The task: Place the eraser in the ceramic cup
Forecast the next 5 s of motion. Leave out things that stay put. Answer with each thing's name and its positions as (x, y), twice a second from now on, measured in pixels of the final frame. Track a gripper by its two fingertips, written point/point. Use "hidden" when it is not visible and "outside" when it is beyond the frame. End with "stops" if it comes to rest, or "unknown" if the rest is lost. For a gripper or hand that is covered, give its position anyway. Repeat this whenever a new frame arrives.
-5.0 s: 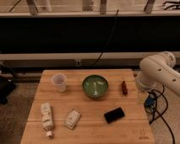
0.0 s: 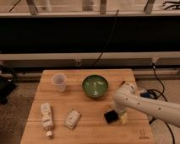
black eraser: (114, 115) (114, 115) (114, 115) (114, 115) (114, 115) (114, 115) (114, 115) (112, 113) (111, 111) (106, 105) (98, 97)
robot's right gripper: (122, 123)/(110, 107) (123, 124)/(110, 108) (123, 124)/(111, 108) (124, 124)/(111, 108) (124, 125)/(111, 109) (125, 126)/(111, 110) (120, 122)/(112, 113) (116, 117)/(115, 116) (115, 114)/(114, 113) (107, 104)/(106, 103) (98, 97)/(97, 96)

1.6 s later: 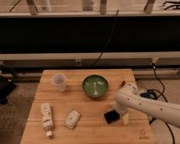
black eraser: (114, 115) (114, 115) (114, 115) (113, 114) (112, 113) (111, 111) (104, 104) (96, 96) (87, 92) (81, 87) (78, 81)
robot's right gripper: (124, 124)/(111, 108) (125, 125)/(111, 109) (124, 126)/(110, 110) (119, 121)/(113, 113) (116, 117)/(116, 116) (114, 113)/(113, 112) (106, 103)/(105, 102) (97, 96)/(96, 96) (87, 92)/(86, 91) (81, 87)/(80, 86) (78, 80)/(77, 80)

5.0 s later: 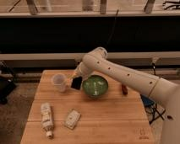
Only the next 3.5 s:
black eraser: (78, 81) (72, 77) (66, 74) (63, 73) (58, 73) (59, 74) (60, 77) (59, 78)
robot's right gripper: (78, 80)/(77, 80) (72, 75)/(71, 75) (66, 73)/(65, 73) (63, 73)/(62, 73) (58, 72)/(56, 72) (62, 73)/(56, 72) (68, 74)/(52, 72) (68, 75)/(51, 73)

